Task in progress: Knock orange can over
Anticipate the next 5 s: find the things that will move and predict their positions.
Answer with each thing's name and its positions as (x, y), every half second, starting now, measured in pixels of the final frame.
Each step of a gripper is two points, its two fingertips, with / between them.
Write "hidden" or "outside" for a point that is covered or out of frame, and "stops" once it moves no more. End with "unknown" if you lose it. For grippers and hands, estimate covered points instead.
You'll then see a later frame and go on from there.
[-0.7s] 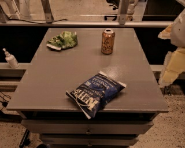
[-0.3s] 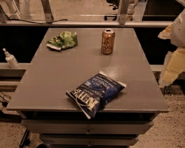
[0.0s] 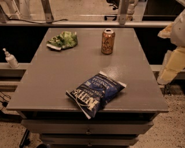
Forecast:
orange can: (108, 41) (108, 41) (108, 41) (108, 41) (108, 41) (108, 41) (108, 41) (103, 46) (99, 50) (94, 56) (89, 63)
robot gripper: (160, 82)/(158, 35) (147, 75)/(151, 35) (136, 69)/(144, 36) (128, 64)/(138, 36) (120, 59)/(132, 35) (112, 54)/(124, 34) (105, 51)/(115, 33) (102, 52)/(111, 35) (99, 53)/(106, 37) (97, 53)/(102, 37) (94, 51)/(97, 35)

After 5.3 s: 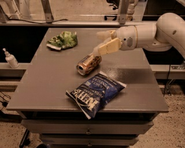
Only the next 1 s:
robot gripper: (94, 53)/(97, 34) (101, 53)/(104, 33) (113, 51)/(115, 29)

